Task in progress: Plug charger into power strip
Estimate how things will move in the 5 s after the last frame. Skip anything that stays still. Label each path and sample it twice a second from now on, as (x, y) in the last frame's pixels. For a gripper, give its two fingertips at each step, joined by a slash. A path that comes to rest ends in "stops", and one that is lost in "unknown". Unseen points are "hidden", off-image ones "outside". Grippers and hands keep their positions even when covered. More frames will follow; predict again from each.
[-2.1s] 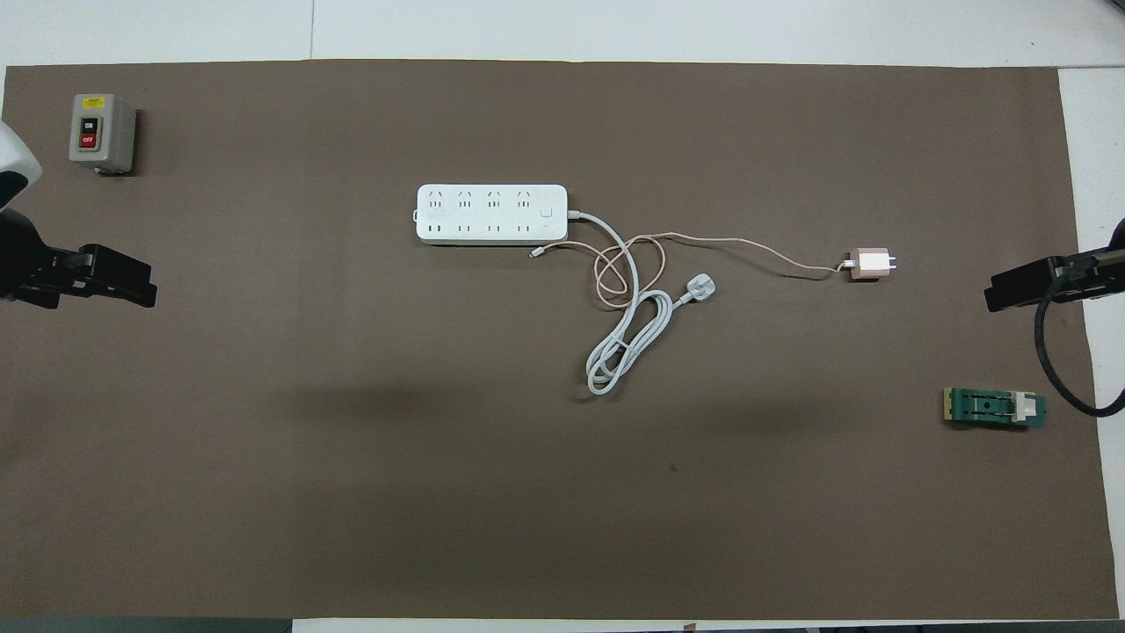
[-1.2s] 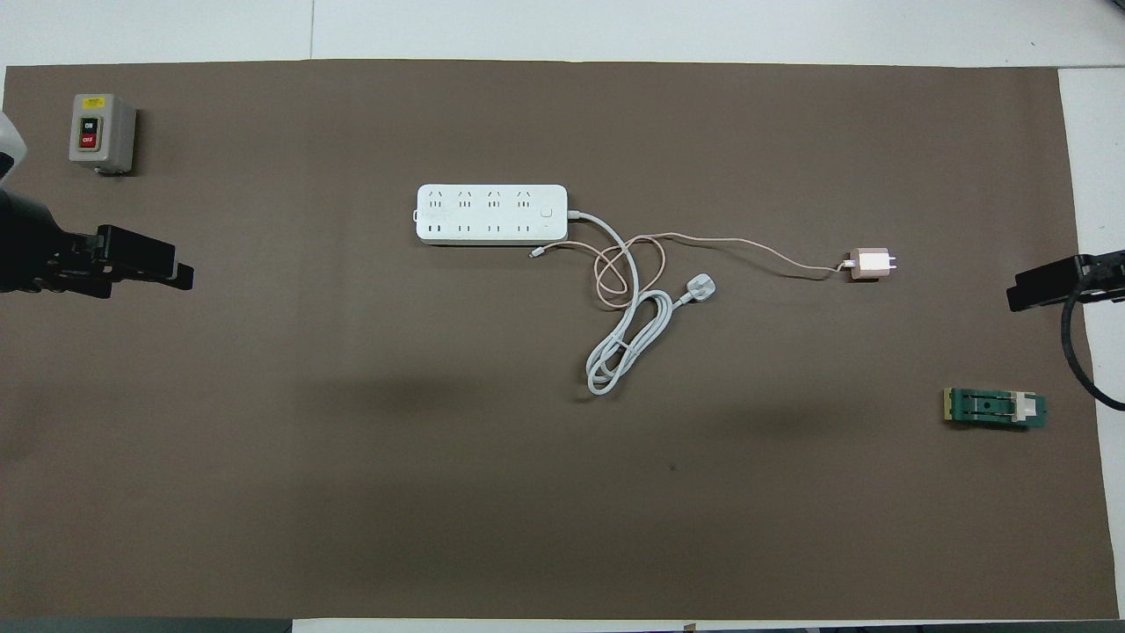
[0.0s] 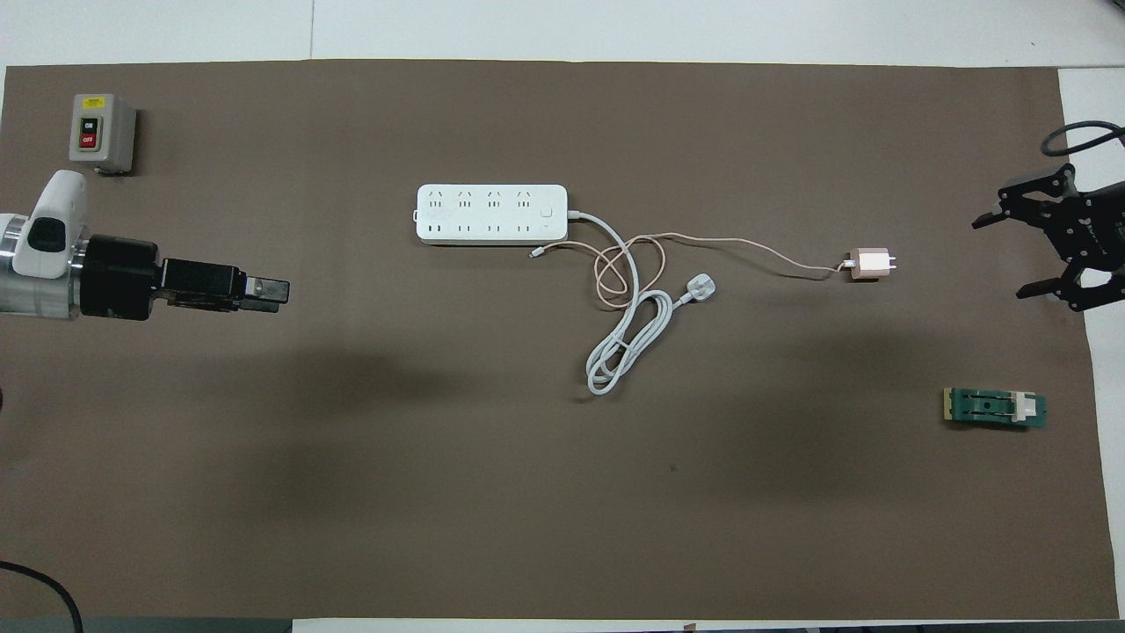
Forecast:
pink charger with cable: (870, 264) (870, 264) (870, 264) (870, 264) (870, 264) (869, 265) (862, 264) (825, 246) (742, 232) (632, 238) (580, 250)
robot's left gripper: (282, 293)/(270, 302) (316, 275)/(321, 289) (343, 257)/(353, 274) (348, 258)/(358, 275) (366, 267)/(375, 283) (363, 265)/(372, 281) (360, 255)/(368, 271) (364, 252)/(372, 268) (364, 243)/(376, 261) (417, 250)/(426, 268) (481, 256)/(483, 273)
robot's right gripper: (1029, 290)/(984, 228) (960, 292)/(937, 226) (917, 294)/(903, 233) (899, 287)/(888, 228) (887, 291)/(878, 233) (877, 290)/(869, 244) (870, 281)/(865, 250) (848, 258)/(840, 224) (748, 249)/(740, 210) (636, 262)/(629, 221) (561, 280)/(557, 239)

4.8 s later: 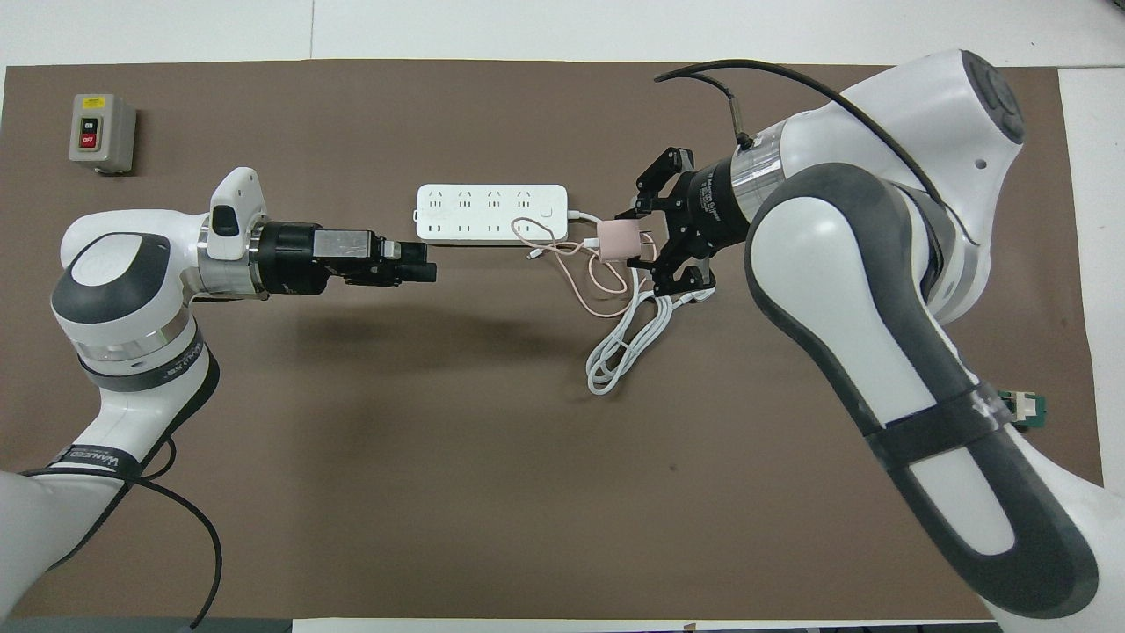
pink charger with cable: (619, 239) (543, 260) (534, 262) (536, 262) (536, 262) (534, 260) (503, 248) (470, 257) (449, 260) (420, 241) hidden
robot's left gripper: (458, 255)/(463, 272) (493, 255)/(494, 273) (512, 251)/(515, 275) (532, 259)/(532, 284) (541, 266)/(541, 276) (537, 262)/(537, 271) (497, 248)/(495, 255) (467, 273)/(455, 273) (452, 274)/(437, 265) (403, 242)/(393, 221) (388, 231)/(385, 208)
robot's right gripper: (595, 269)/(590, 227) (550, 284)/(548, 243) (548, 286)/(546, 244) (549, 286)/(546, 245) (550, 286)/(547, 244) (552, 296)/(551, 233) (558, 299)/(557, 221) (632, 254)/(631, 173) (726, 235)/(710, 154) (811, 235)/(774, 162) (901, 230)/(847, 167)

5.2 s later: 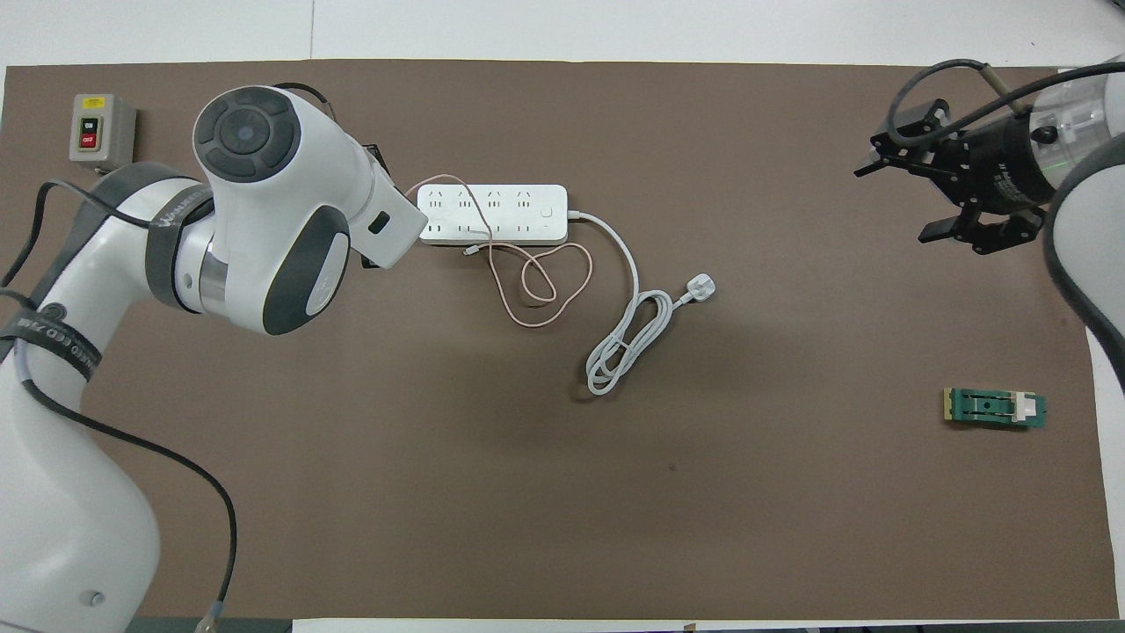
robot's left gripper: (401, 223)/(399, 200) (408, 213)/(408, 191) (416, 221)/(416, 200) (418, 225)/(418, 204) stops
robot's right gripper: (959, 231)/(893, 178) (1039, 231)/(951, 224) (1095, 290)/(1002, 303) (1112, 299)/(1017, 304) stops

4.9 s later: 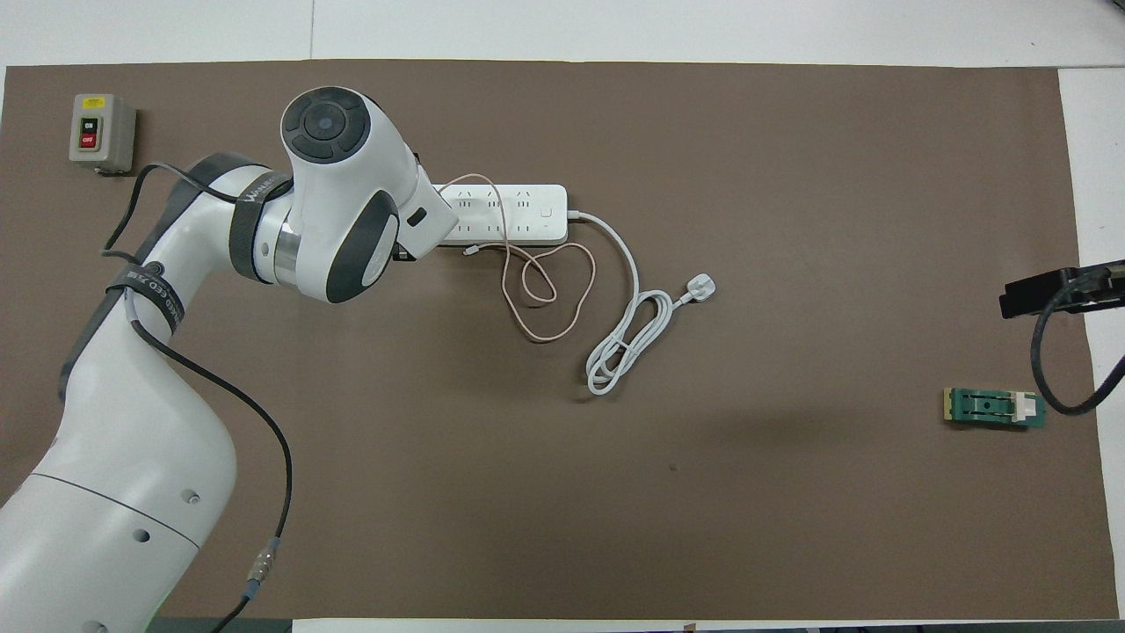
robot's left gripper: (421, 232)/(422, 211) (421, 232)/(423, 212) (422, 234)/(422, 213) (422, 235)/(422, 214) (423, 235)/(422, 215) (422, 234)/(423, 214) (421, 263)/(425, 205) (414, 251)/(416, 192) (357, 251)/(346, 184) (217, 314)/(177, 242) (89, 339)/outside

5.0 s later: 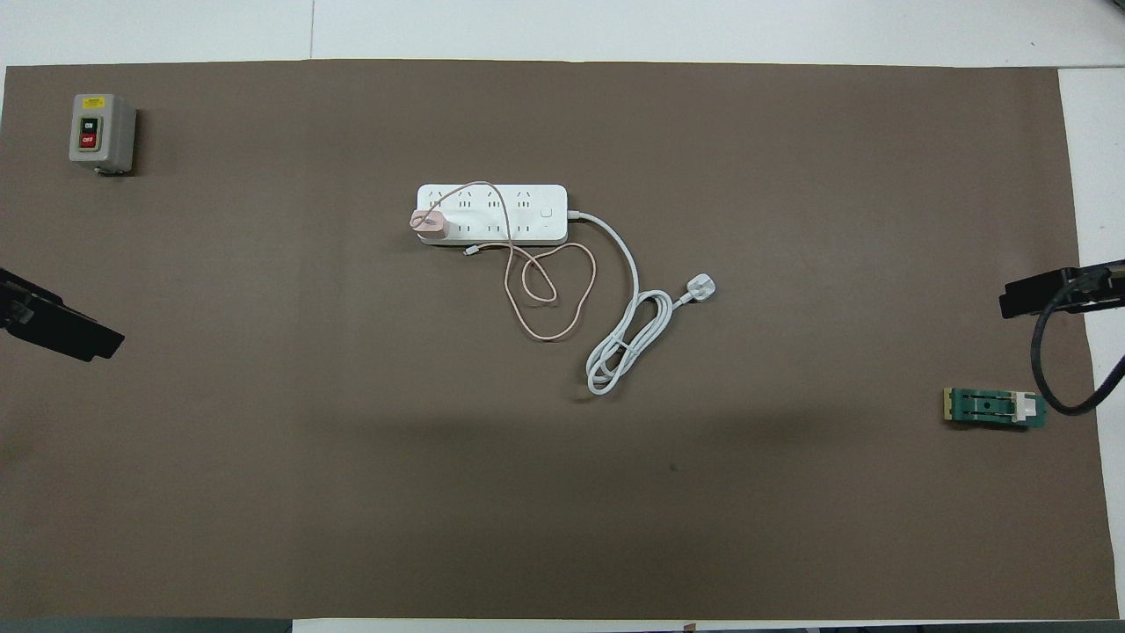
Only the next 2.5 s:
robot's left gripper: (96, 341)/(4, 304) (82, 342)/outside (71, 332)/outside (60, 328)/outside (68, 326)/outside (71, 323)/outside

